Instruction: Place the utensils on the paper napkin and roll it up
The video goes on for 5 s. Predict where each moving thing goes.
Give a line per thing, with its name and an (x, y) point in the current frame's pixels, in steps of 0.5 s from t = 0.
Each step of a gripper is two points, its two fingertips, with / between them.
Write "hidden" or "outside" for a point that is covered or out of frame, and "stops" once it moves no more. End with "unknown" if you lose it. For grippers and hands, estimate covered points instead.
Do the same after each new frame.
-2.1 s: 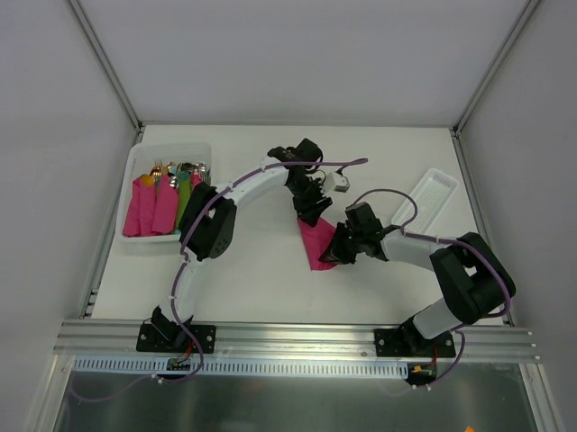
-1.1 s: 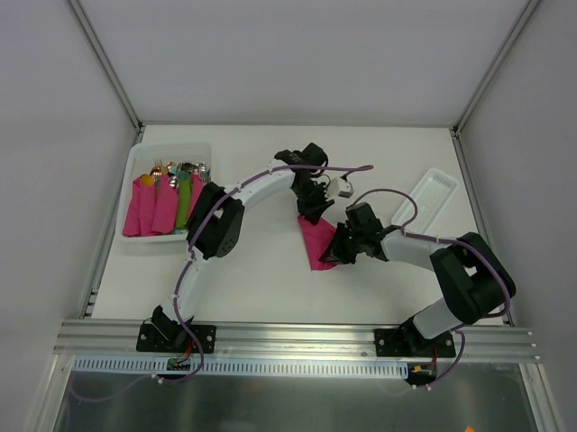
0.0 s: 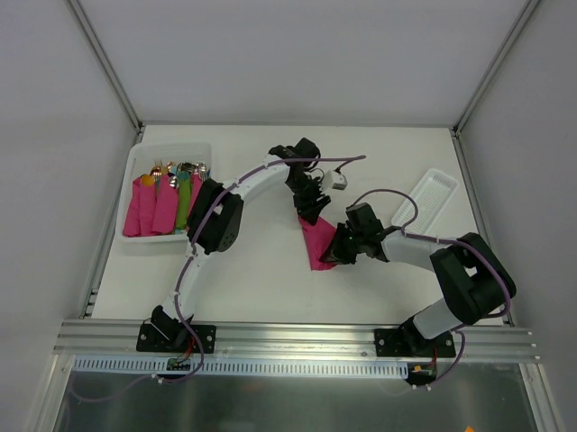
robot's left gripper: (314, 214)/(316, 224) (310, 220)/(310, 223) (314, 215)/(314, 216) (315, 210)/(315, 215) (318, 210)/(320, 212) (323, 223)/(324, 224) (326, 230)/(327, 230) (327, 230)/(328, 230) (327, 230)/(327, 231) (326, 229)/(327, 230) (304, 203)/(309, 204)
robot's right gripper: (322, 260)/(322, 260) (322, 260)/(322, 260) (322, 260)/(322, 260) (322, 260)/(322, 260) (322, 260)/(323, 260) (323, 261)/(323, 261) (322, 260)/(325, 262) (330, 260)/(333, 262) (324, 246)/(326, 247) (320, 243)/(322, 244) (314, 242)/(314, 243)

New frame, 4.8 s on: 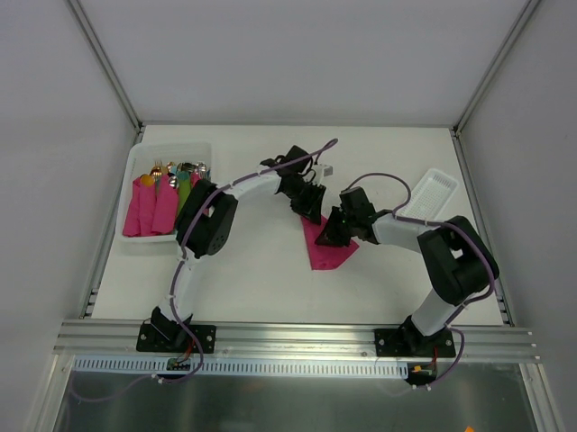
pink paper napkin: (326, 243) (319, 245) (319, 249) (321, 252) (321, 252) (318, 250) stops
robot's left gripper: (316, 221)/(320, 223) (305, 209)/(310, 210) (315, 234)/(318, 235) (313, 238)/(315, 239) (313, 238)/(314, 238) (312, 236)/(315, 236) (308, 231)/(311, 232) (310, 241)/(311, 242) stops
robot's right gripper: (317, 242)/(318, 242) (309, 244)/(310, 244) (310, 250)/(310, 250) (315, 252)/(316, 253) (320, 251)/(322, 252) (313, 252)/(315, 253) (312, 251)/(314, 252) (313, 251)/(314, 251) (319, 243)/(333, 248) (341, 254)/(358, 261) (333, 251)/(349, 259)

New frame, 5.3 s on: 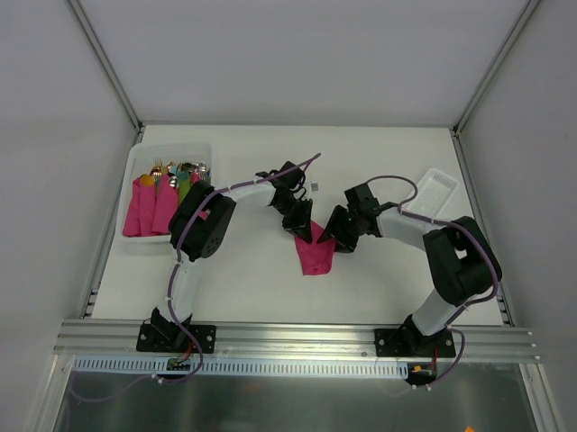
robot's right gripper: (319, 242)/(331, 250) (322, 245)/(322, 245) (321, 243)/(321, 243) (318, 243)/(318, 243) (319, 243)/(319, 243) (323, 243)/(323, 243) (325, 243)/(325, 243) (325, 244)/(325, 244) (318, 239)/(318, 239) (308, 235)/(308, 235) (311, 236)/(311, 236)

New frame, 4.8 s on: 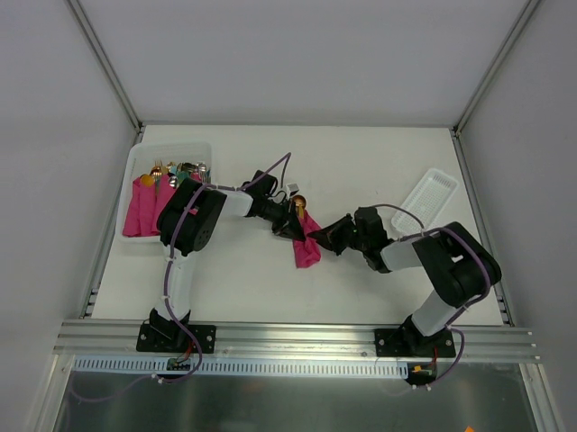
pink paper napkin: (306, 239) (306, 240) (305, 241) (304, 243) (305, 243) (305, 244) (305, 244) (302, 244) (298, 244) stops
robot's left gripper: (306, 240)/(307, 240) (307, 240)/(307, 239) (307, 239)/(307, 239) (305, 236)/(306, 236) (300, 244)/(301, 244) (301, 248)/(301, 248) (301, 249)/(301, 249) (301, 249)/(301, 248) (300, 248)/(300, 248) (290, 248)/(294, 247) (289, 249)/(290, 249)
robot's right gripper: (308, 234)/(308, 234) (308, 237)/(308, 237) (305, 241)/(305, 241) (307, 245)/(307, 245) (307, 246)/(307, 246) (307, 247)/(307, 247) (307, 243)/(307, 243) (300, 242)/(300, 242) (296, 241)/(296, 241) stops

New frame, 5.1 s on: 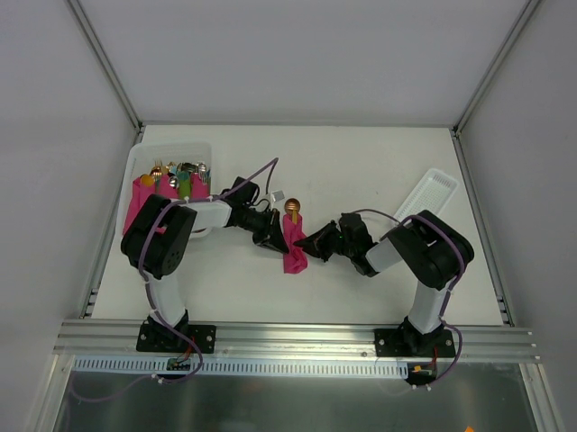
robot's left gripper: (288, 251)/(289, 251) (290, 256)/(291, 256) (290, 256)/(291, 256) (291, 254)/(291, 254) (291, 254)/(291, 254) (281, 245)/(284, 244) (287, 204)/(291, 204) (300, 228)/(303, 228) (292, 239)/(292, 239) (286, 245)/(286, 245) (284, 250)/(284, 250)
robot's right gripper: (295, 243)/(295, 243) (296, 244)/(296, 244) (295, 244)/(295, 244) (294, 240)/(294, 240) (292, 243)/(292, 243) (285, 233)/(290, 244) (282, 228)/(291, 245) (282, 230)/(292, 247) (282, 233)/(292, 249) (282, 234)/(292, 249) (289, 244)/(293, 248)

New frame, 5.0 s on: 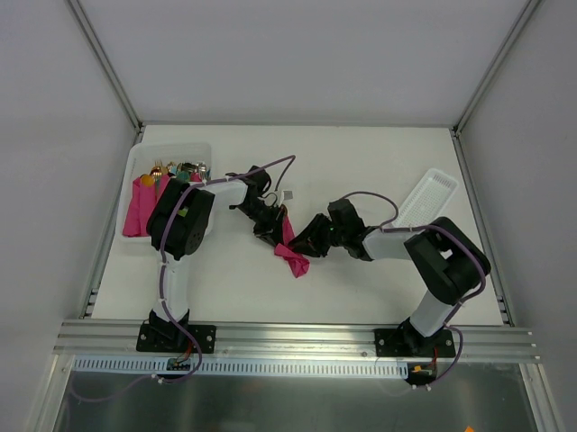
robot's left gripper: (284, 250)/(284, 250) (283, 249)/(284, 249) (284, 249)/(284, 249) (292, 216)/(296, 217) (296, 236)/(300, 237) (268, 232)/(275, 234) (282, 225)/(287, 227) (288, 246)/(293, 247) (263, 246)/(267, 248) (288, 231)/(292, 232) (288, 252)/(291, 251)
robot's right gripper: (289, 244)/(293, 248) (295, 254)/(295, 254) stops

